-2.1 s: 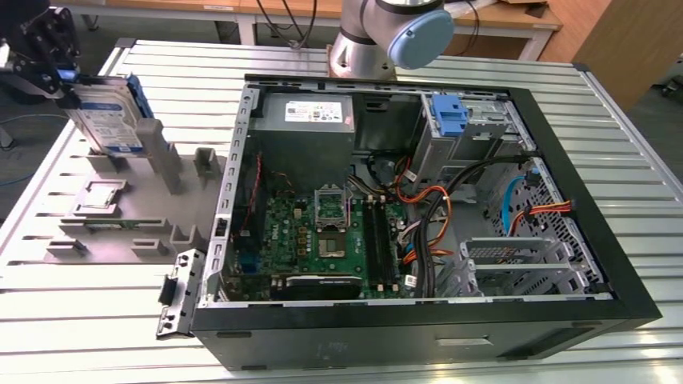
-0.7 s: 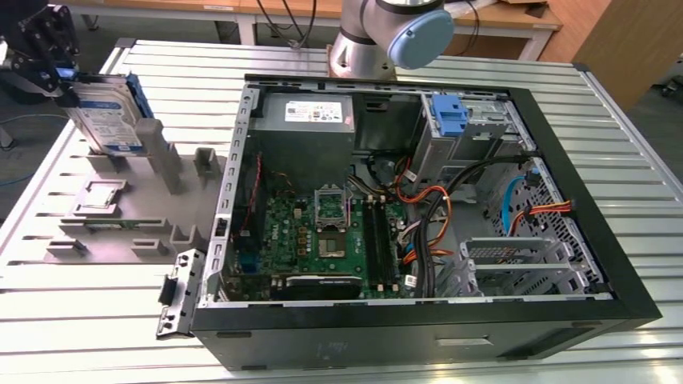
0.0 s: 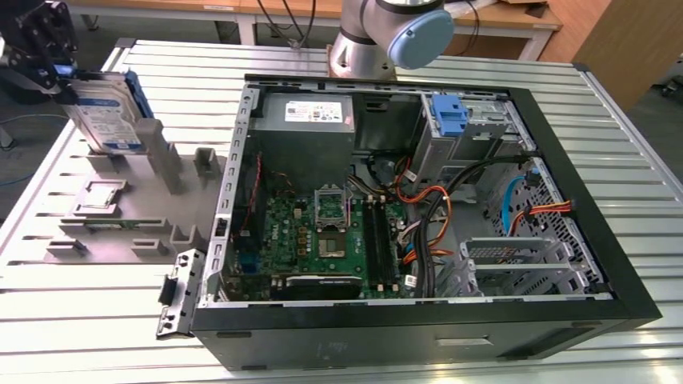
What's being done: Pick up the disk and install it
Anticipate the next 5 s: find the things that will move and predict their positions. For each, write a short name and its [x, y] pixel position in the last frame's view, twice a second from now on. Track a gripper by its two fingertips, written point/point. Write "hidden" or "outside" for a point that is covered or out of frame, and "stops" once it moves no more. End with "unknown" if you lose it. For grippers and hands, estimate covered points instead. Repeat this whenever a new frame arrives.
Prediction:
gripper: [77, 99]/[69, 112] [76, 98]/[68, 111] [76, 97]/[67, 110] [75, 95]/[66, 108] [74, 94]/[65, 107] [73, 92]/[64, 105] [72, 90]/[63, 104] stops

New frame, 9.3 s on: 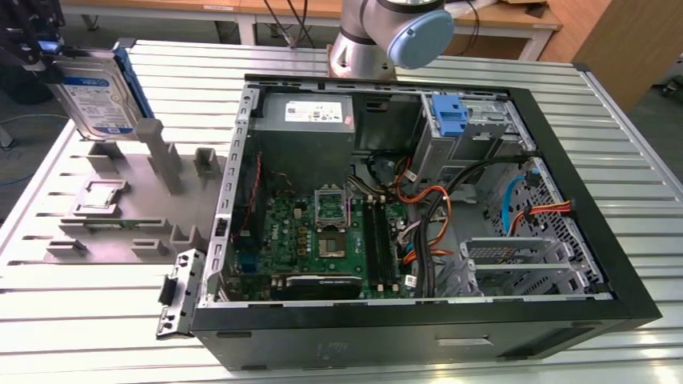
hard disk in blue caddy: [104, 95] [103, 93] [101, 91] [100, 90] [99, 88] [99, 87] [98, 86] [97, 85] stops
gripper: [64, 79]/[55, 92] [63, 78]/[54, 91] [62, 76]/[53, 89] [62, 75]/[53, 88] [61, 74]/[52, 87] [59, 71]/[50, 84] [58, 69]/[49, 82] [57, 67]/[47, 81] stops

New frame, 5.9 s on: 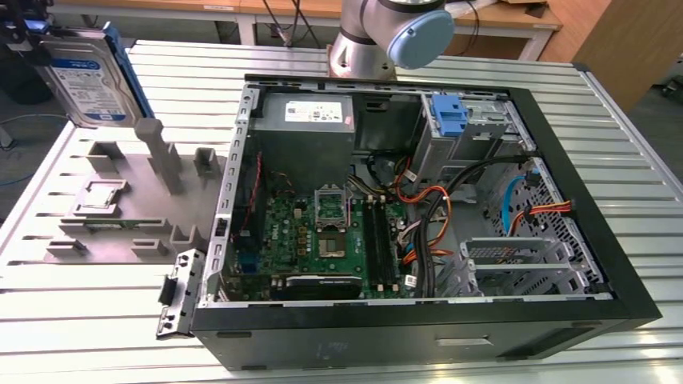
hard disk in blue caddy: [95, 79] [94, 78] [94, 77] [93, 76] [92, 75] [91, 73] [90, 71] [89, 70] [88, 69] [87, 68] [85, 64]
gripper: [53, 62]/[44, 75] [53, 61]/[43, 74] [52, 60]/[43, 74] [51, 59]/[42, 72] [51, 58]/[41, 72] [49, 56]/[39, 69] [48, 54]/[38, 67] [47, 52]/[37, 66] [47, 52]/[37, 65] [46, 50]/[36, 64] [44, 47]/[33, 60]

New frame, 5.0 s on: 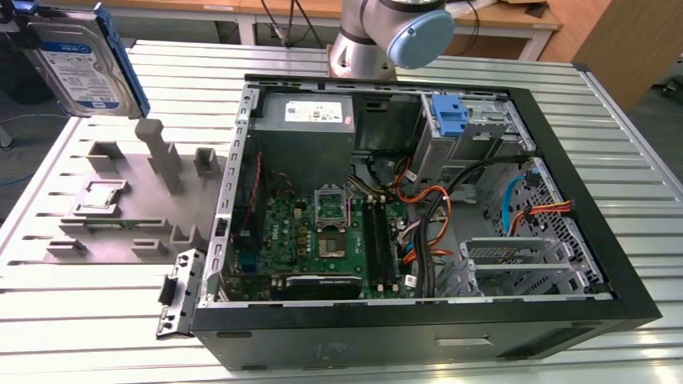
hard disk in blue caddy: [85, 64] [84, 62] [82, 60] [81, 58] [80, 56] [79, 54] [78, 52] [77, 50] [76, 49] stops
gripper: [44, 47]/[33, 60] [41, 43]/[30, 56] [40, 41]/[29, 54] [38, 38]/[27, 51] [37, 36]/[25, 49] [35, 34]/[24, 47] [34, 32]/[23, 45] [33, 30]/[22, 43] [32, 28]/[20, 41] stops

